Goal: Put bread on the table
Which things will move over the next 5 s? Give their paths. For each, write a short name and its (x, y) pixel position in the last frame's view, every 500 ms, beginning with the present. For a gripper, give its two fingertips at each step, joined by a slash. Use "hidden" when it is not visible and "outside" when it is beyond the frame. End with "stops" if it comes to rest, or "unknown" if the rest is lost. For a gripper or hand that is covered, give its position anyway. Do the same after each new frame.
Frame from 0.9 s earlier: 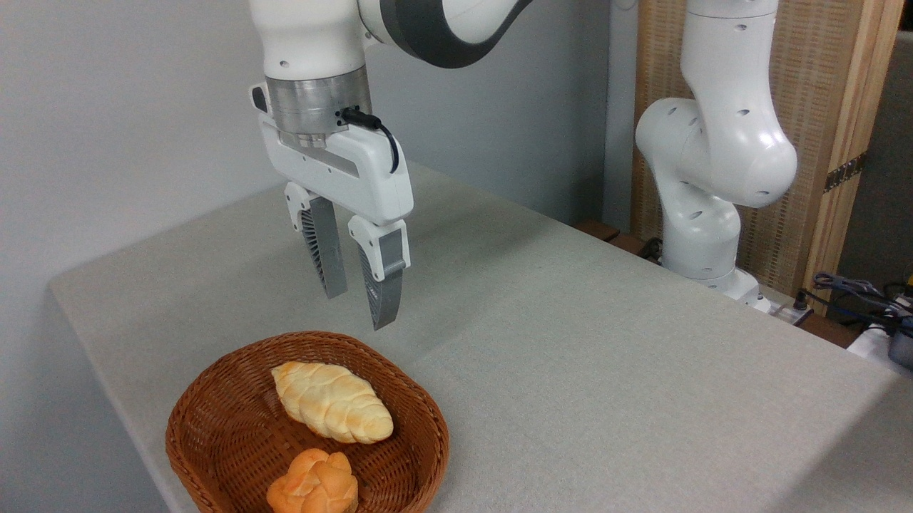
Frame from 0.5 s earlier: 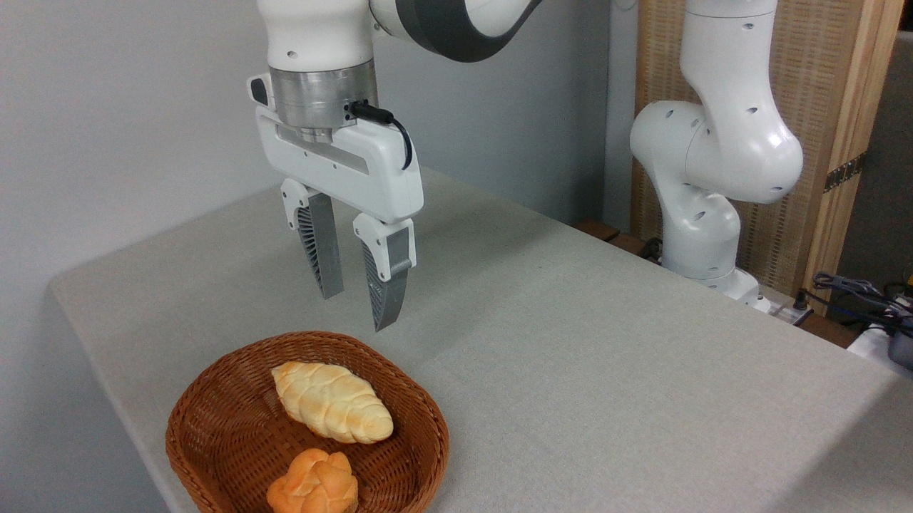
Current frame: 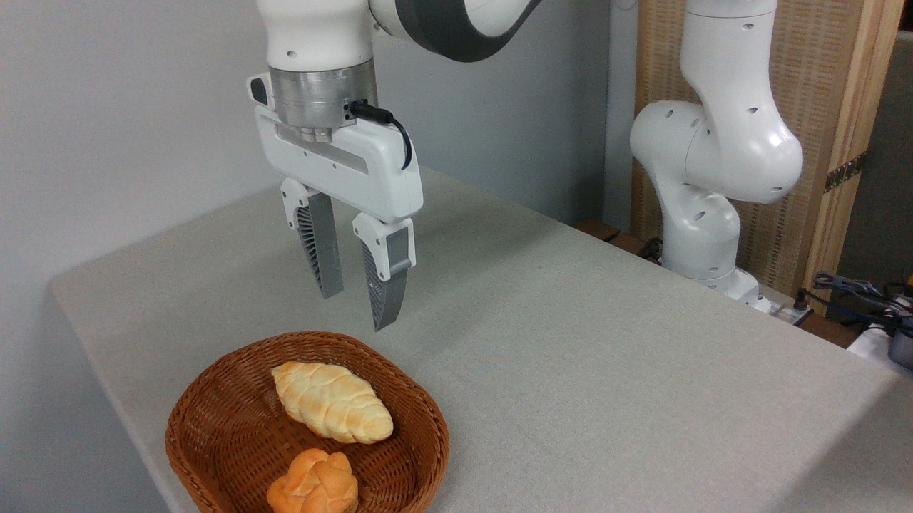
robot gripper: (331, 295)/(382, 328) (331, 295)/(382, 328) (331, 295)/(382, 329) (329, 295)/(382, 329) (327, 296)/(379, 329) (302, 344)/(358, 381) (291, 401)/(347, 443) (301, 449)/(350, 493) (307, 460)/(351, 500) (314, 472)/(352, 507) (305, 465)/(334, 492)

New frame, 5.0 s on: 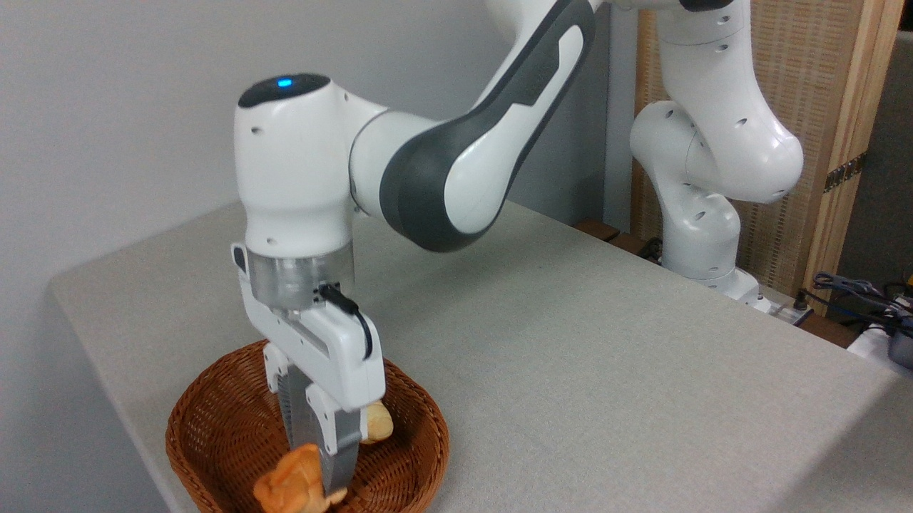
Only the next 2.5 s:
orange knotted bread roll: (298, 484) (325, 383) (397, 336) (429, 343) (458, 355) (472, 365)
robot gripper: (305, 465)/(334, 492) (332, 366)/(362, 390) (399, 318)/(429, 338) (430, 325)/(460, 345) (446, 325)/(480, 350) (442, 318)/(482, 351)

